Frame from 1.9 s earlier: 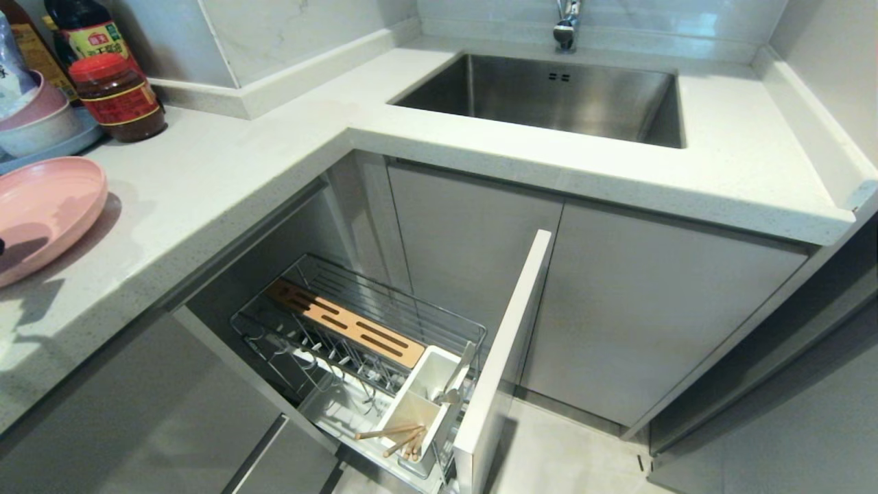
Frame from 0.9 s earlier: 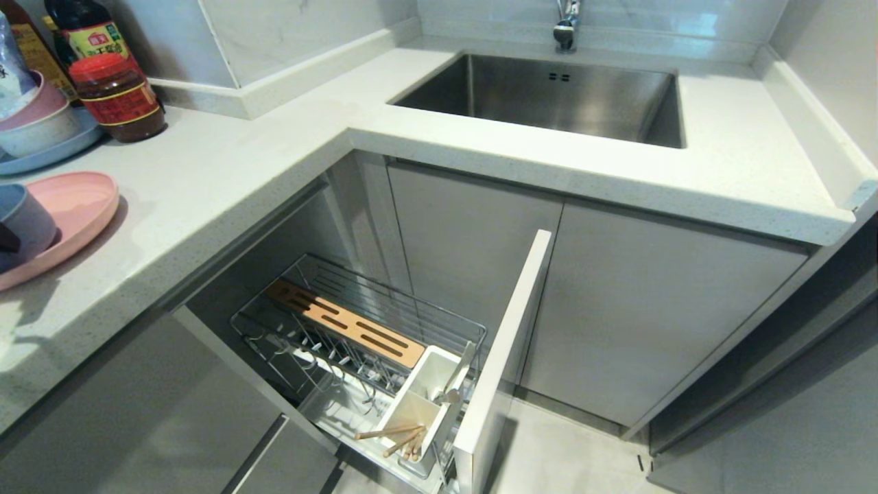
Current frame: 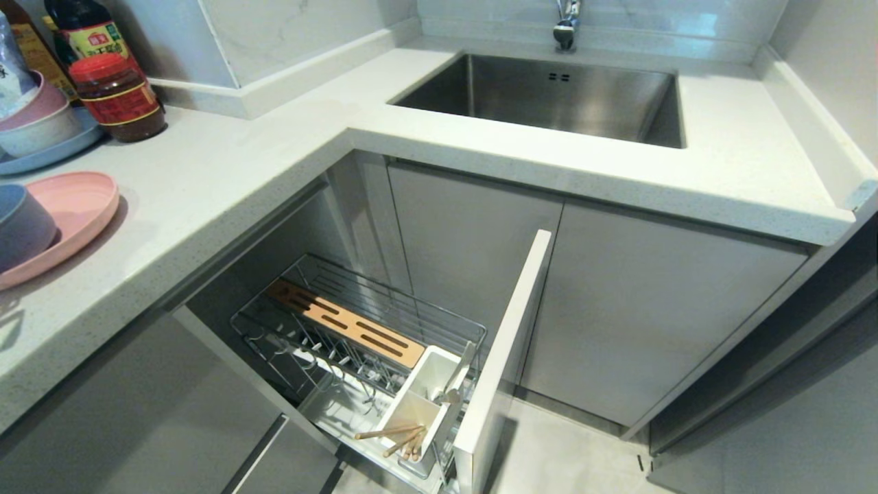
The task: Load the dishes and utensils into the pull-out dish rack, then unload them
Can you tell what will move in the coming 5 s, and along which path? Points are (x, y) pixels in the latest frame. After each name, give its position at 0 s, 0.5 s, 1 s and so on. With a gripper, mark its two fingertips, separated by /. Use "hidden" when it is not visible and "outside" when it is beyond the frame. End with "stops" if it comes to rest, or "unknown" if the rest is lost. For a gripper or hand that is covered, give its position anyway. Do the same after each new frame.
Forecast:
robot's left gripper: outside outside outside (258, 139)/(260, 137) (379, 253)/(380, 252) (424, 310)/(442, 301) (433, 351)/(479, 329) (437, 368)/(492, 343) (439, 377)/(497, 351) (442, 378)/(496, 354) (467, 367)/(472, 364)

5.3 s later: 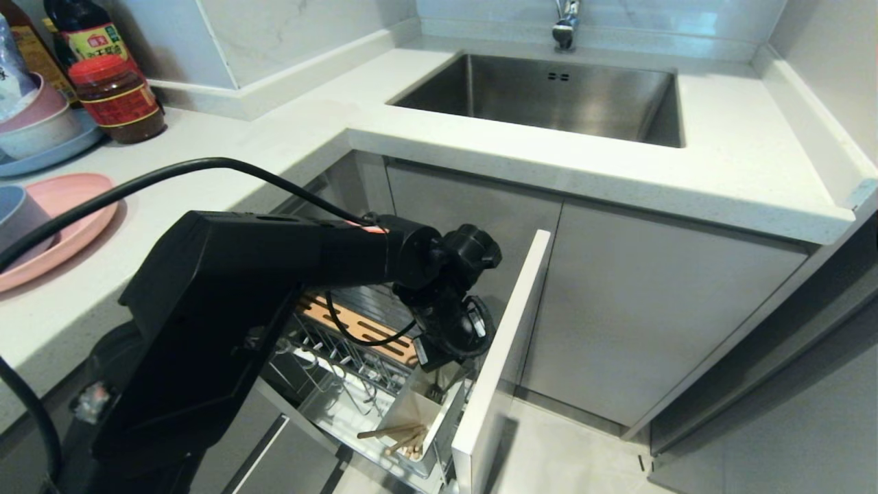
metal fork: (440, 379) (438, 370) (438, 365) (438, 365) (438, 365) (438, 366) (439, 366) (443, 366) (447, 360) (444, 348) (435, 334)
robot's left gripper: (469, 365)/(470, 364) (467, 352)/(468, 352) (447, 337)/(465, 328) (427, 342)/(471, 319) (422, 349)/(473, 322) (420, 354)/(474, 325) (424, 353)/(470, 329) (444, 341)/(448, 339) (445, 341)/(449, 339) (447, 328)/(448, 327) (434, 311)/(435, 310)

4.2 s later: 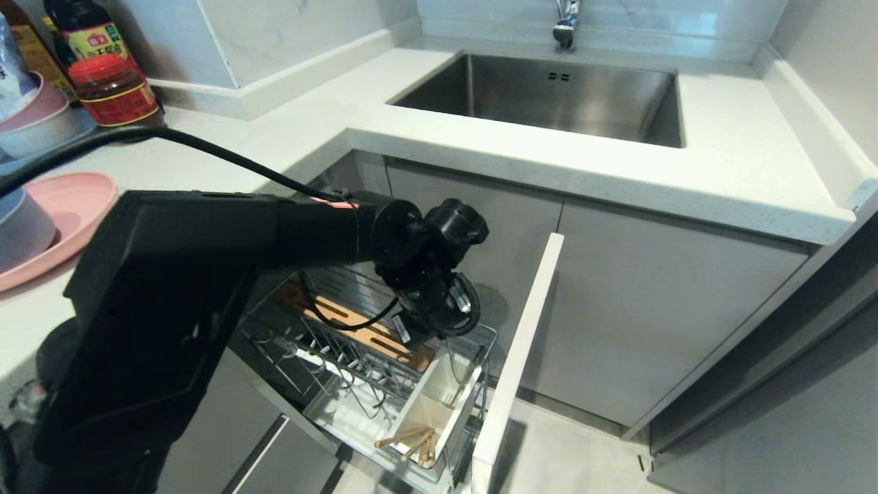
metal fork: (449, 357) (440, 343) (432, 329) (422, 312) (398, 265) (309, 209) (196, 149) (84, 89) (23, 104) (41, 143) (59, 161)
robot's left gripper: (448, 336)/(449, 336) (444, 322)/(446, 321) (430, 305)/(432, 304) (420, 286)/(421, 285) (391, 239)/(393, 238) (284, 125)/(286, 123) outside outside outside outside (49, 111)/(52, 110)

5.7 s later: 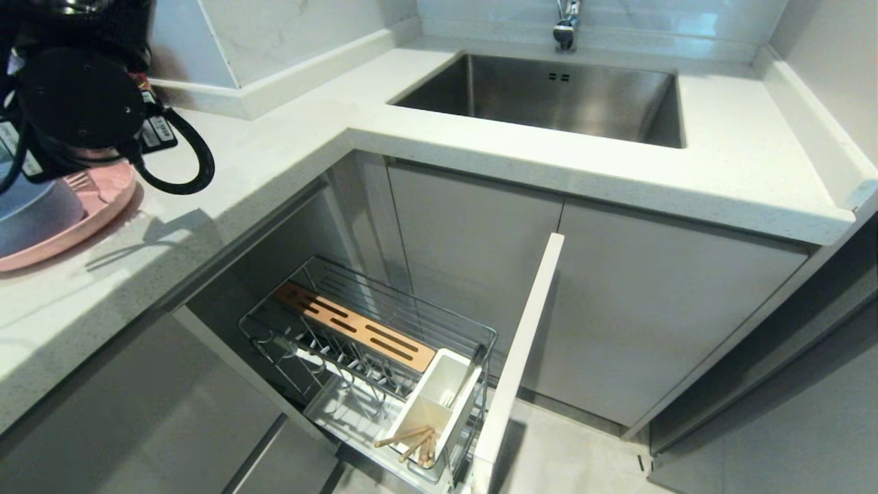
metal fork: (77, 173) (102, 181) (111, 182) (113, 183) (114, 184) (114, 184) hidden hidden hidden hidden hidden
robot's left gripper: (105, 148)/(108, 147) (131, 164)/(134, 164) (105, 167)/(158, 159) (49, 141)/(125, 125) outside (99, 57)/(100, 56) (243, 230)/(245, 230) (304, 333)/(311, 334) (307, 367)/(363, 382) (321, 386)/(390, 409) (338, 415)/(415, 425)

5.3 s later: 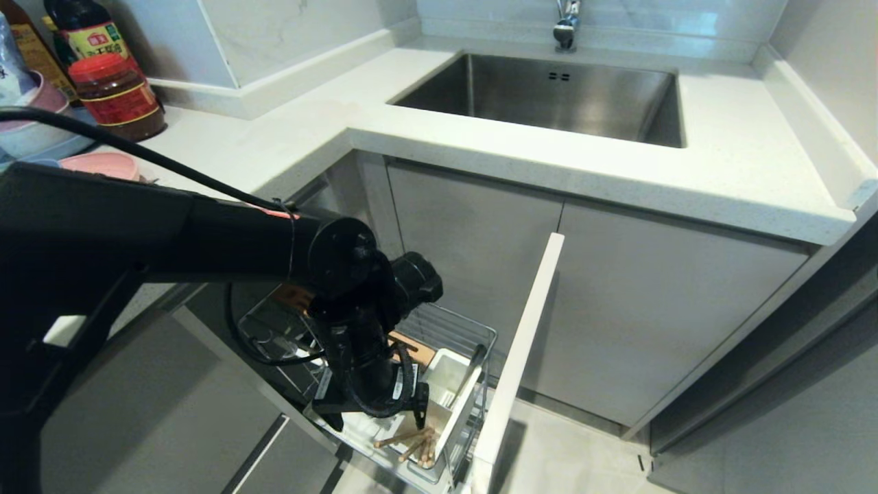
robot's left gripper: (339, 429)/(418, 432) (330, 433)/(409, 435) (313, 433)/(390, 442) (313, 454)/(389, 472) (342, 446)/(414, 458) (334, 456)/(407, 472) (337, 444)/(410, 456) (333, 435)/(409, 442) (314, 448)/(390, 468) (322, 456)/(396, 477) (330, 461)/(394, 480)

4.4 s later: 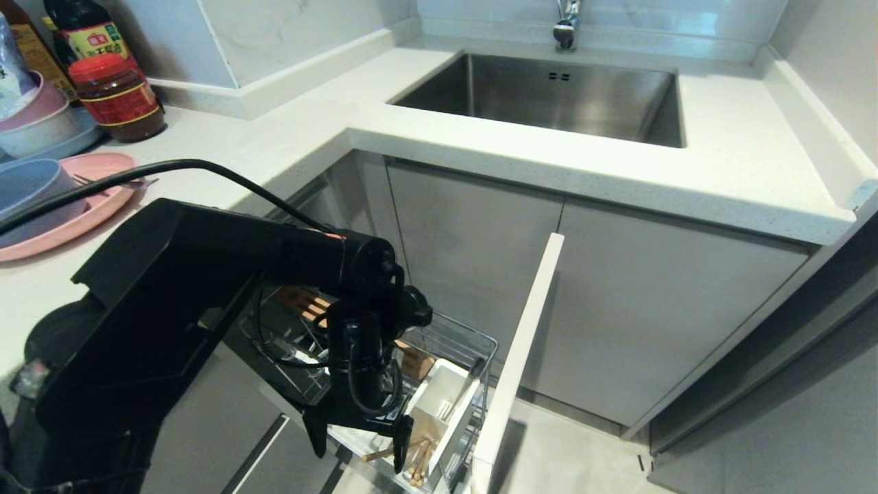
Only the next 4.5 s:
wooden chopstick: (397, 449) (397, 449) (395, 449) (391, 445) (364, 417) (317, 371) (255, 302) (121, 126) hidden hidden
robot's left gripper: (321, 454)/(395, 475) (324, 459)/(398, 481) (360, 472)/(381, 477) (370, 474)/(373, 475) (348, 466)/(351, 467) (298, 450)/(303, 451) (230, 374)/(234, 374) (56, 171)/(59, 167) outside outside

